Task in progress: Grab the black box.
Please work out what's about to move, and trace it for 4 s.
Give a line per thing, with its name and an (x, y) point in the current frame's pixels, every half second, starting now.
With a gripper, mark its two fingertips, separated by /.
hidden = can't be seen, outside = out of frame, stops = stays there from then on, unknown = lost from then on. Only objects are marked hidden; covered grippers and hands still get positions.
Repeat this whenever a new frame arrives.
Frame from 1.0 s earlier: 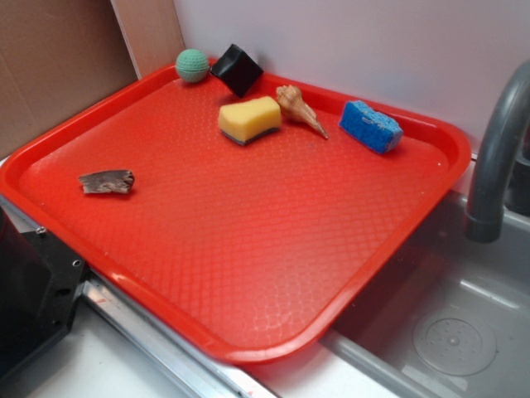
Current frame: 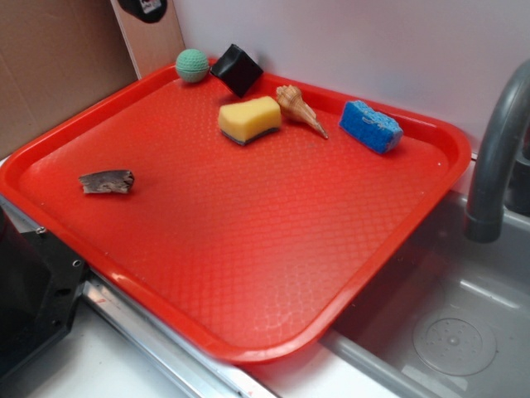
black box: (237, 70) (237, 70) (237, 70) (237, 70) (240, 73) (245, 78) (243, 78) (232, 70) (193, 44)
yellow sponge: (250, 120) (250, 120) (250, 120) (250, 120) (250, 120) (250, 120) (245, 121) (239, 122) (234, 124)
robot's right gripper: outside/(150, 10) outside/(158, 15) (152, 26)/(188, 45) (192, 40)/(225, 58) (224, 60)/(253, 79) (222, 79)/(249, 101) (228, 84)/(247, 100) (223, 83)/(239, 98) (177, 68)/(190, 74)

